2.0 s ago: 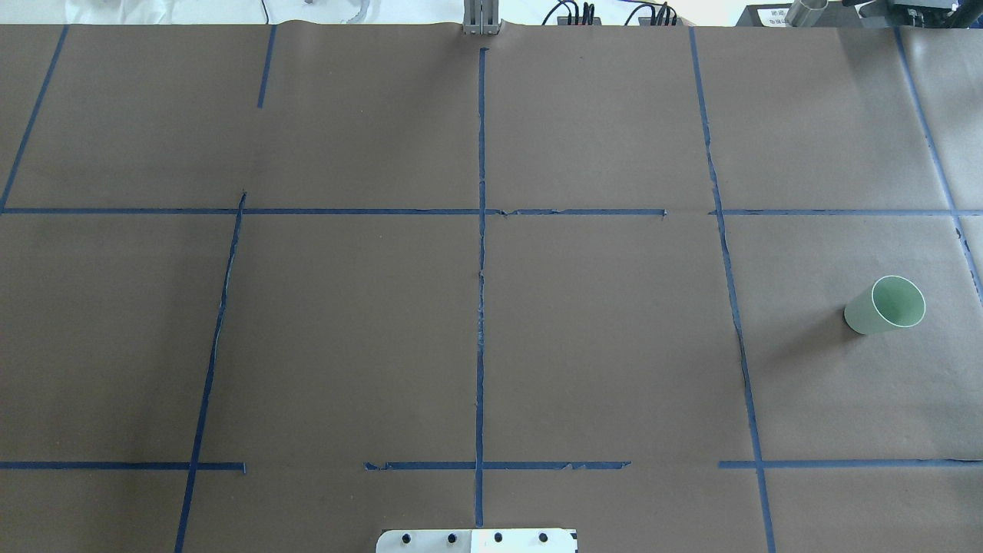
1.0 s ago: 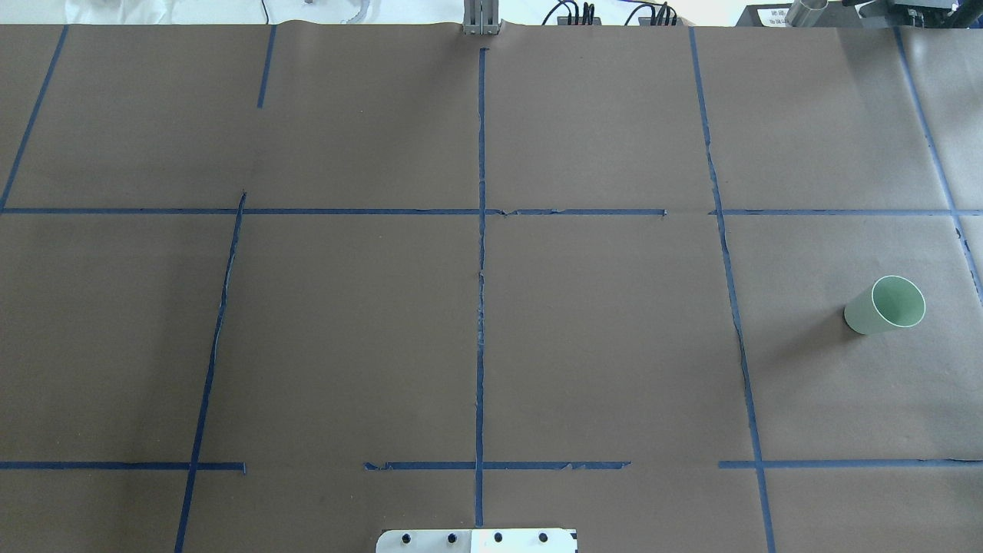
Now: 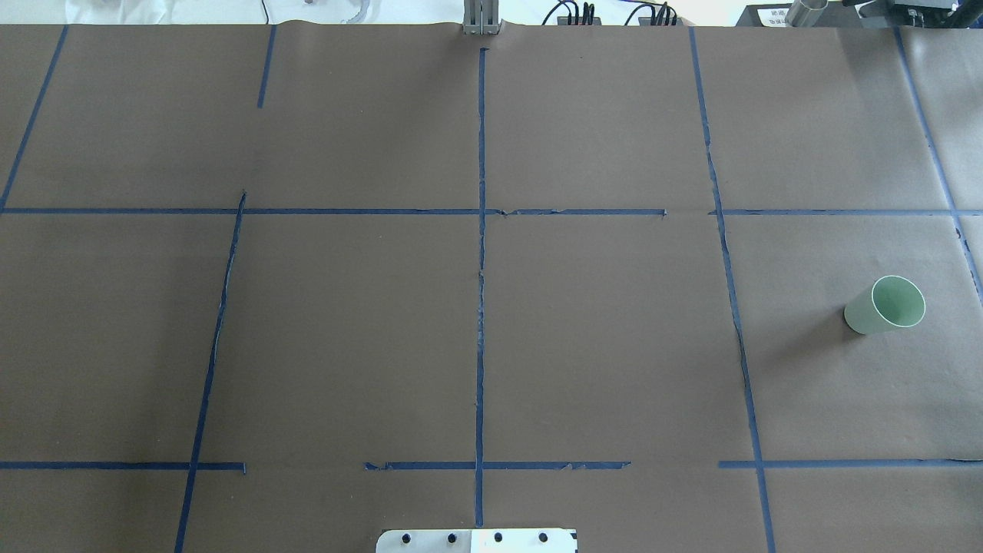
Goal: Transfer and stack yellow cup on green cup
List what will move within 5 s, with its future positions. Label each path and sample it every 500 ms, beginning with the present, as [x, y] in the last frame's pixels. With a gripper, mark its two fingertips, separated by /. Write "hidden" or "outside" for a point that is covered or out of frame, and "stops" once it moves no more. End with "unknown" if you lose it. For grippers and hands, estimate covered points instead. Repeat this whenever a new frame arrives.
robot's left gripper: outside outside outside outside/[26, 310] outside outside outside outside outside outside outside

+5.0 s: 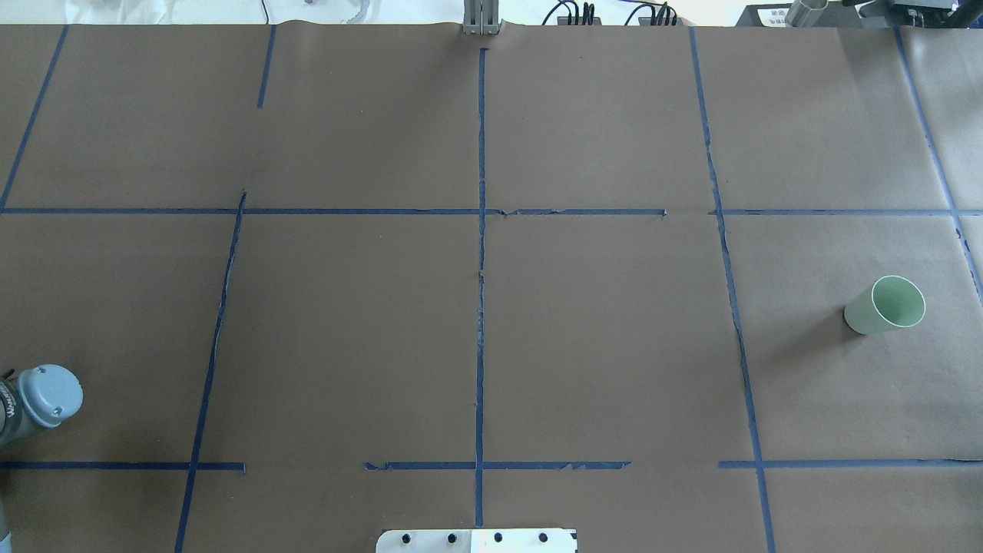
yellow cup: hidden hidden hidden hidden hidden hidden hidden [45, 207] [160, 152] [269, 137] [344, 174]
robot's left gripper: outside outside outside outside outside outside outside [29, 225]/[70, 201] [151, 159]/[193, 145] [252, 140]/[298, 139] [333, 170]/[374, 182]
robot's right gripper: outside outside outside outside outside outside outside outside [959, 244]/outside [898, 194]/[946, 173] [787, 163]/[835, 148]

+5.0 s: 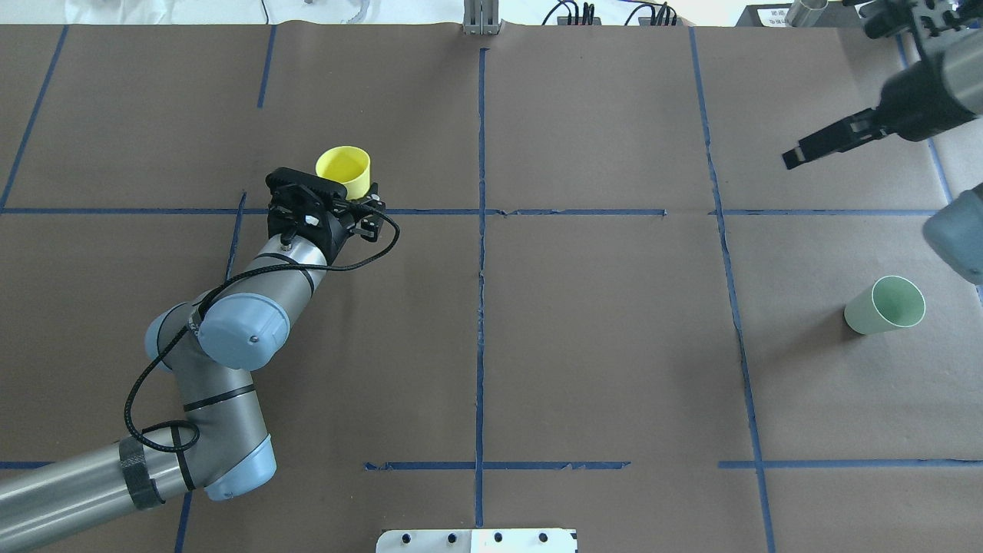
yellow cup: [344, 174] [378, 187] [452, 212] [476, 247] [487, 269] [487, 269] [490, 269] [490, 267] [492, 268] [525, 246] [608, 179]
robot's left gripper: [333, 170]/[374, 182] [401, 190]/[439, 212] [445, 204]/[482, 230] [468, 232]/[502, 264] [481, 255]/[515, 289] [484, 254]/[518, 288] [486, 253]/[520, 287] [486, 252]/[520, 287] [482, 251]/[521, 291] stops
robot's right gripper: [787, 163]/[835, 148] [629, 164]/[684, 160] [534, 171]/[598, 181] [501, 204]/[566, 214] [483, 243]/[548, 250] [485, 255]/[550, 262] [489, 266]/[549, 271] [507, 274]/[525, 276] [519, 268]/[524, 268] [528, 261]/[531, 261] [607, 180]/[609, 181]

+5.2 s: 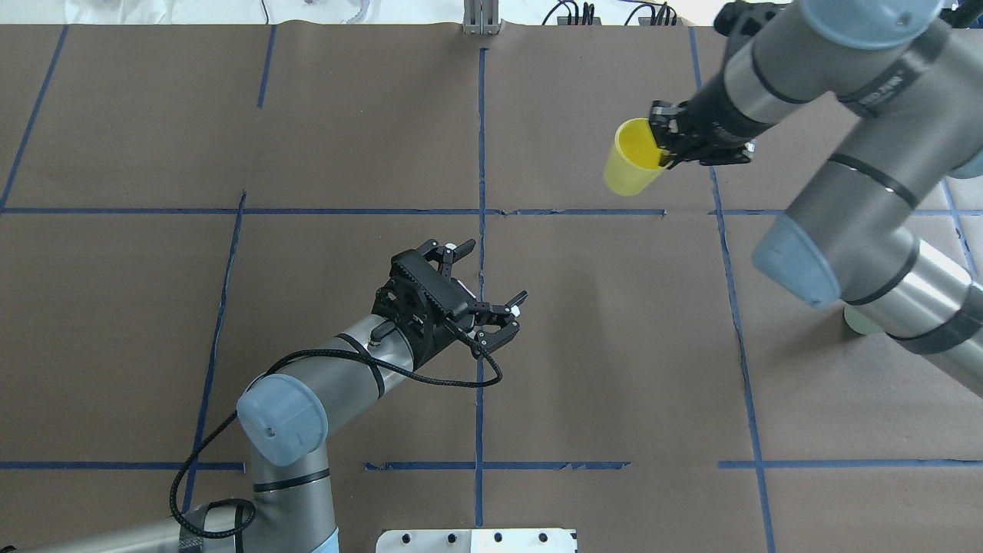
yellow cup: [636, 157] [791, 169] [878, 216] [929, 265] [938, 283] [919, 290] [895, 298] stops
robot's left gripper: [478, 246]/[526, 294] [477, 245]/[525, 293] [476, 246]/[523, 293] [451, 216]/[502, 257] [397, 197]/[448, 226] [337, 179]/[388, 200] [245, 138]/[300, 151] [136, 116]/[193, 121] [20, 111]/[80, 127] outside outside
robot's right gripper: [663, 163]/[665, 164] [822, 174]/[824, 175] [943, 241]/[946, 242] [981, 281]/[981, 281] [978, 285]/[980, 285] [967, 294]/[969, 295] [953, 296]/[968, 297] [917, 270]/[973, 274] [923, 232]/[981, 237] outside outside

